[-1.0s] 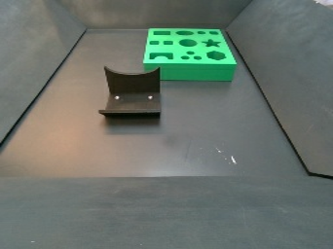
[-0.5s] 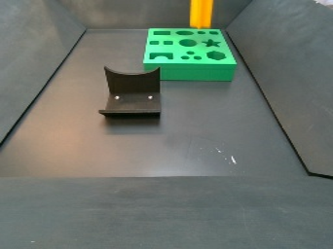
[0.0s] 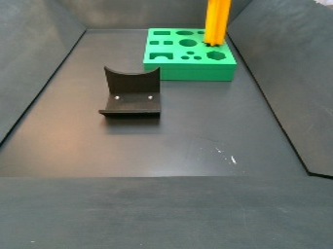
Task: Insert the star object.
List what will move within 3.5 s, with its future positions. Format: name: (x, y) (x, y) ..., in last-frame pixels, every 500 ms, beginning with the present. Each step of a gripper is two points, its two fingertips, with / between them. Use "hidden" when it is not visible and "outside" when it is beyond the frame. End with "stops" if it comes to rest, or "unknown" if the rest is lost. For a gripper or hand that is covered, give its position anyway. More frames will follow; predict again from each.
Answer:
orange star-shaped peg: (217, 18) (217, 19) (216, 19) (214, 19) (215, 19) (218, 19) (218, 22) (216, 25)
robot gripper: outside outside outside outside (207, 1)/(230, 2) (210, 1)/(233, 2) (209, 5)/(232, 6) (206, 11)/(229, 11)

